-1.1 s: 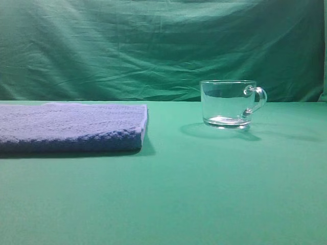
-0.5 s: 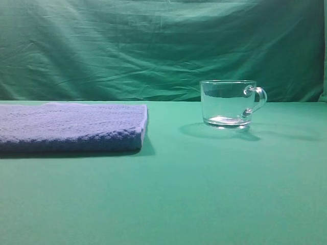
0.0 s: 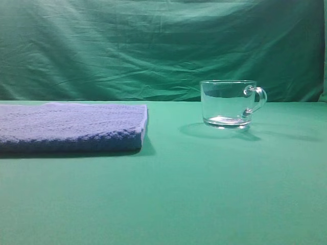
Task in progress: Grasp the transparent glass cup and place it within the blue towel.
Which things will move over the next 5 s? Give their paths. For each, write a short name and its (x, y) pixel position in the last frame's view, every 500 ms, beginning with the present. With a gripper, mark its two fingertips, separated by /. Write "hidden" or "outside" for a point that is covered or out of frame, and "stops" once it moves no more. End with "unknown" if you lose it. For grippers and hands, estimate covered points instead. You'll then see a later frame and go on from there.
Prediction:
transparent glass cup: (232, 104) (232, 104) (232, 104) (232, 104) (232, 104) (232, 104) (232, 104) (188, 77) (143, 50) (96, 38) (44, 87)
black robot gripper: outside outside outside outside outside (276, 69)/(324, 71) (247, 105)/(284, 105) (203, 83)/(230, 84) (158, 61)/(177, 62) (112, 54)/(125, 54) (56, 102)/(82, 99)

